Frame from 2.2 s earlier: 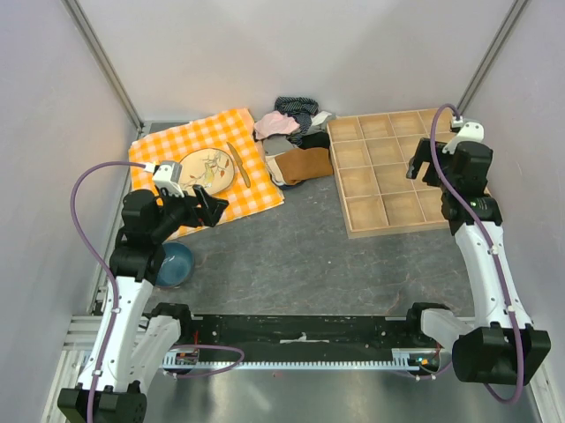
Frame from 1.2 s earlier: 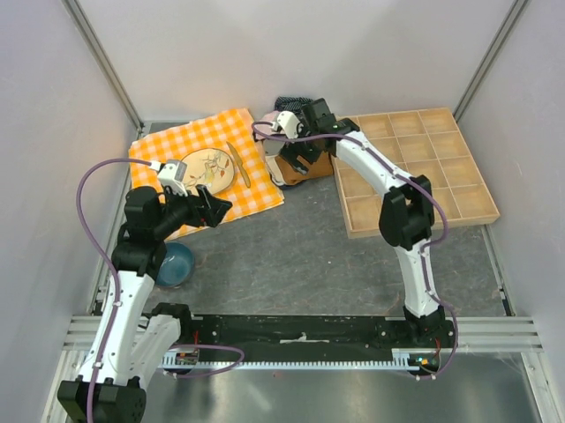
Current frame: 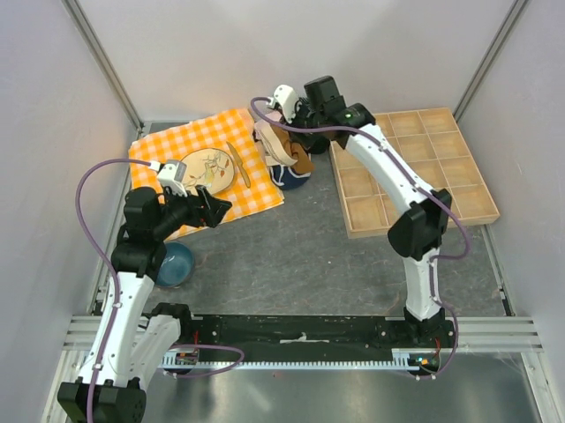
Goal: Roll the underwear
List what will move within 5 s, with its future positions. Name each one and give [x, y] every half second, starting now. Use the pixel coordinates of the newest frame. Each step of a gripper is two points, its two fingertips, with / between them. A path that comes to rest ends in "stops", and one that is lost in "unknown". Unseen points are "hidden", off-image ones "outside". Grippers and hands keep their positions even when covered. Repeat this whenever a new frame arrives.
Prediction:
brown underwear with cream waistband: [284, 148] [285, 243] [282, 263] stops
robot's left gripper: [207, 199]/[230, 202] [207, 198]/[229, 202] [238, 218]/[249, 223] [291, 302]/[300, 311] [297, 292]/[308, 300] [294, 287]/[302, 294] [287, 283]/[295, 289] [286, 281]/[295, 288] [290, 284]/[290, 284] [280, 290]/[280, 290] [279, 285]/[279, 285]
robot's right gripper: [290, 139]/[290, 139] [291, 225]/[293, 214] [309, 257]/[308, 238] [322, 244]/[321, 226] [322, 243]/[322, 225] [323, 244]/[323, 226] [324, 247]/[323, 231] [325, 250]/[324, 234] [327, 253]/[325, 237] [326, 261]/[322, 245] [303, 270]/[302, 256]

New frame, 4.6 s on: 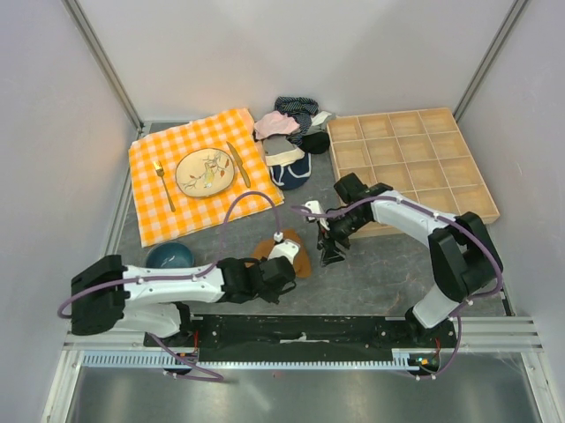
brown underwear with cream waistband: [280, 260] [280, 261] [282, 262] [300, 267] [312, 263] [294, 248] stops
robot's left gripper: [278, 288]/[278, 288] [279, 285]/[279, 285] [275, 278]/[275, 278] [273, 264]/[273, 264] [261, 251]/[261, 251] [234, 219]/[248, 218] [227, 212]/[245, 216] [230, 218]/[248, 222] [236, 220]/[252, 225] [282, 274]/[292, 285] [293, 281]/[301, 293]
robot's right gripper: [321, 264]/[318, 248] [301, 272]/[301, 259] [300, 264]/[300, 264] [315, 245]/[315, 245] [314, 228]/[314, 228] [293, 203]/[298, 189] [325, 269]/[319, 257] [325, 271]/[320, 259] [329, 276]/[329, 276] [320, 263]/[320, 263] [325, 258]/[325, 258]

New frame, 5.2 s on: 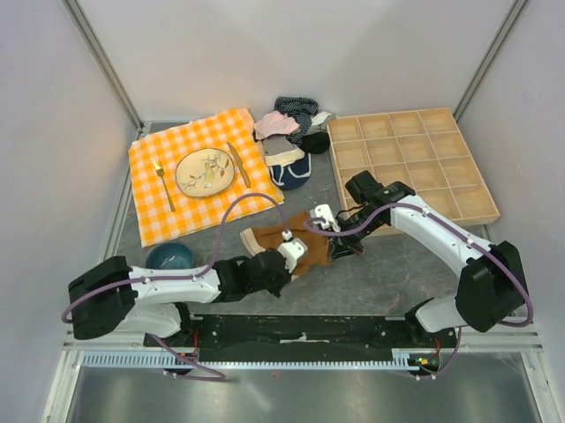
brown underwear with cream waistband: [290, 245] [302, 237] [313, 249] [315, 251] [315, 248] [316, 238] [315, 233] [311, 233] [310, 231] [310, 235] [310, 254]
robot's left gripper: [290, 278]/[290, 278] [281, 257]/[283, 258] [273, 247]/[280, 250] [255, 227]/[274, 234] [227, 217]/[249, 225] [220, 218]/[241, 227] stops
robot's right gripper: [327, 259]/[327, 259] [345, 256]/[345, 256] [365, 278]/[365, 278] [345, 278]/[338, 262] [312, 288]/[306, 277] [301, 240]/[301, 237] [305, 223]/[307, 212] [300, 273]/[297, 263] [306, 263]/[305, 251] [308, 250]/[308, 249] [302, 272]/[302, 272]

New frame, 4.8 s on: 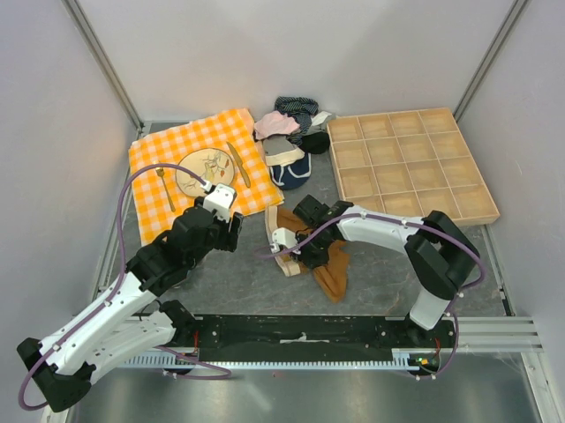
brown underwear with cream waistband: [309, 248] [311, 268] [312, 279] [313, 281] [313, 281] [313, 281] [313, 281] [313, 281] [309, 269] [278, 201] [292, 242]
robot's left gripper: [219, 217]/[240, 226] [222, 218]/[243, 228] [233, 225]/[253, 236] [241, 231]/[259, 242] [241, 231]/[259, 242] [245, 232]/[262, 241] [257, 232]/[271, 236] [265, 239]/[275, 242] [269, 233]/[269, 233] [266, 193]/[266, 193] [260, 205]/[260, 205]
robot's right gripper: [308, 269]/[308, 269] [305, 275]/[305, 275] [325, 268]/[323, 263] [322, 252]/[322, 242] [320, 262]/[320, 252] [319, 252]/[319, 252] [318, 249]/[318, 249] [320, 247]/[320, 247] [312, 228]/[312, 228] [306, 184]/[306, 184] [317, 186]/[317, 186]

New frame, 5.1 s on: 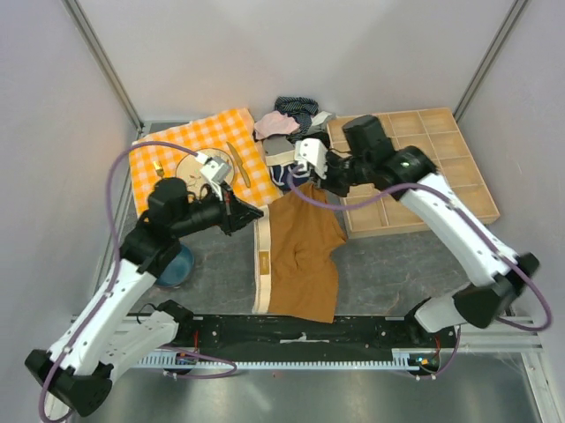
brown underwear with cream waistband: [297, 256] [293, 239] [290, 236] [297, 251] [302, 260] [305, 261] [305, 262] [308, 261] [312, 263] [316, 262] [319, 261]
robot's left gripper: [263, 211]/[263, 211] [248, 202]/[248, 202] [245, 196]/[245, 196] [260, 231]/[260, 231] [267, 259]/[267, 259] [270, 270]/[270, 270] [273, 271]/[273, 271] [278, 266]/[278, 266] [286, 275]/[286, 275] [290, 288]/[294, 288] [294, 285]/[298, 286]
robot's right gripper: [314, 184]/[314, 184] [297, 184]/[297, 184] [303, 189]/[303, 189] [319, 229]/[319, 229] [326, 255]/[326, 255] [328, 263]/[328, 263] [329, 265]/[329, 265] [329, 242]/[329, 242] [336, 250]/[336, 250] [344, 259]/[344, 258] [354, 264]/[352, 257]

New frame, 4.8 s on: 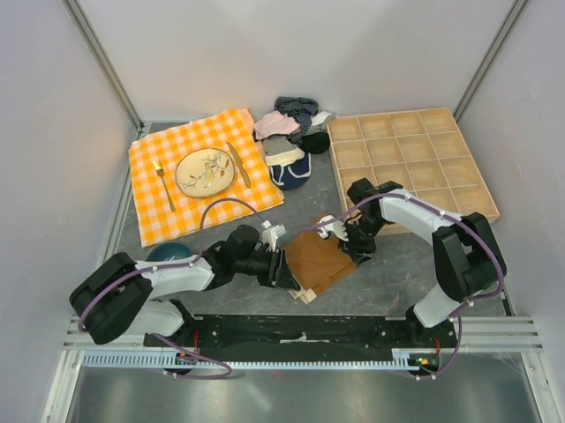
brown underwear with cream waistband: [319, 261] [318, 261] [316, 261] [303, 252] [301, 249] [301, 249] [301, 249] [301, 251] [301, 255] [303, 257] [305, 257]
robot's left gripper: [295, 287]/[300, 288] [282, 258]/[287, 258] [284, 259]/[285, 259] [269, 244]/[272, 243] [240, 195]/[259, 200] [229, 206]/[249, 216] [234, 213]/[251, 227] [249, 221]/[259, 237] [257, 231]/[263, 251] [281, 259]/[282, 279] [287, 276]/[289, 293]
robot's right gripper: [354, 265]/[352, 258] [337, 249]/[337, 247] [331, 254]/[331, 253] [319, 243]/[319, 238] [324, 277]/[315, 258] [325, 280]/[318, 264] [323, 275]/[318, 263] [318, 270]/[318, 270] [315, 275]/[315, 275] [315, 270]/[315, 270] [318, 268]/[318, 268]

